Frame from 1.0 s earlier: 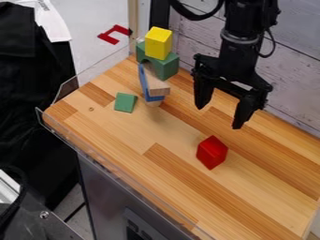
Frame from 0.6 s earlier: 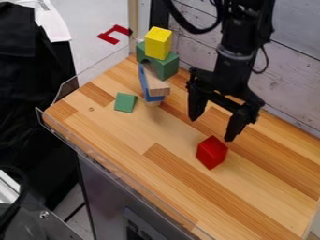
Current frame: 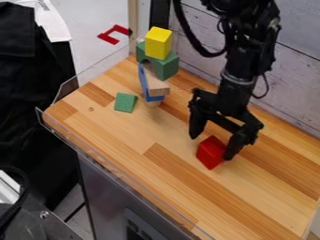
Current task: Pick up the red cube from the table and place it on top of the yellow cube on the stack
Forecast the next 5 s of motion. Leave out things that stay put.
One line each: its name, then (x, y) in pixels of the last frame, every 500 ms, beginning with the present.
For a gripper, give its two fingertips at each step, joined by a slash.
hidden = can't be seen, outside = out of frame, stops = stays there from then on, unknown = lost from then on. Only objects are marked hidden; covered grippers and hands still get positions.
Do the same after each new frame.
red cube: (212, 152) (210, 152) (230, 98) (221, 29) (188, 4) (172, 7) (162, 9) (158, 12) (159, 17) (160, 22) (160, 23)
black robot gripper: (193, 137)/(227, 158) (198, 143)/(223, 159) (218, 90)/(243, 104) (208, 25)/(235, 34) (173, 0)/(201, 5) (156, 3)/(185, 10) (146, 5)/(175, 11) (142, 9)/(173, 15) (143, 15)/(175, 21) (143, 20)/(178, 27) (138, 21)/(178, 28)

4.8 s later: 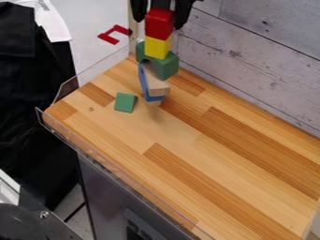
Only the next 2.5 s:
black robot gripper: (138, 21)/(178, 28) outside outside (110, 66)/(151, 84) (104, 74)/(144, 88) (103, 82)/(139, 95)

